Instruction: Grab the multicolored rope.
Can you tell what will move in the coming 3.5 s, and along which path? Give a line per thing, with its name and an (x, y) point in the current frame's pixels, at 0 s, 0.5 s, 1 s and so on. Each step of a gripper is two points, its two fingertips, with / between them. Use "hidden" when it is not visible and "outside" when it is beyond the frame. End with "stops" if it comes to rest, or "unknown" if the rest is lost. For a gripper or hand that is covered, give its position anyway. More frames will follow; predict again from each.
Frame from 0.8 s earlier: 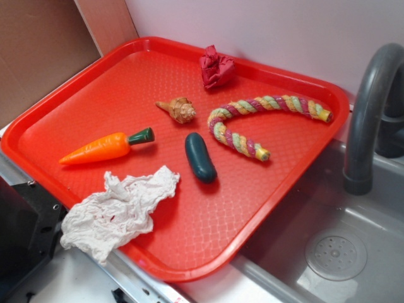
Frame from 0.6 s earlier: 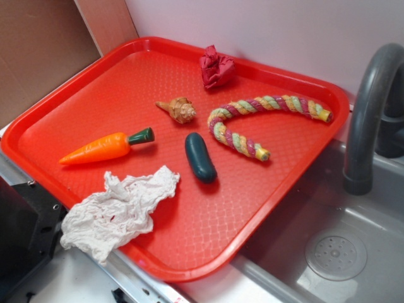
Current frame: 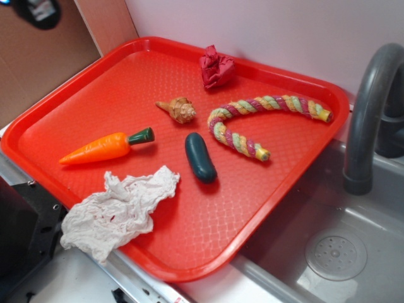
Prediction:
multicolored rope: (259, 117) (259, 117) (259, 117) (259, 117) (259, 117) (259, 115) (254, 106) (230, 79)
robot's right gripper: outside/(57, 15) outside/(147, 35) (207, 48)/(194, 91) (248, 90)/(226, 132) (260, 135)/(229, 167) (259, 137)/(238, 165) (237, 111)/(235, 129) (214, 38)/(225, 53)

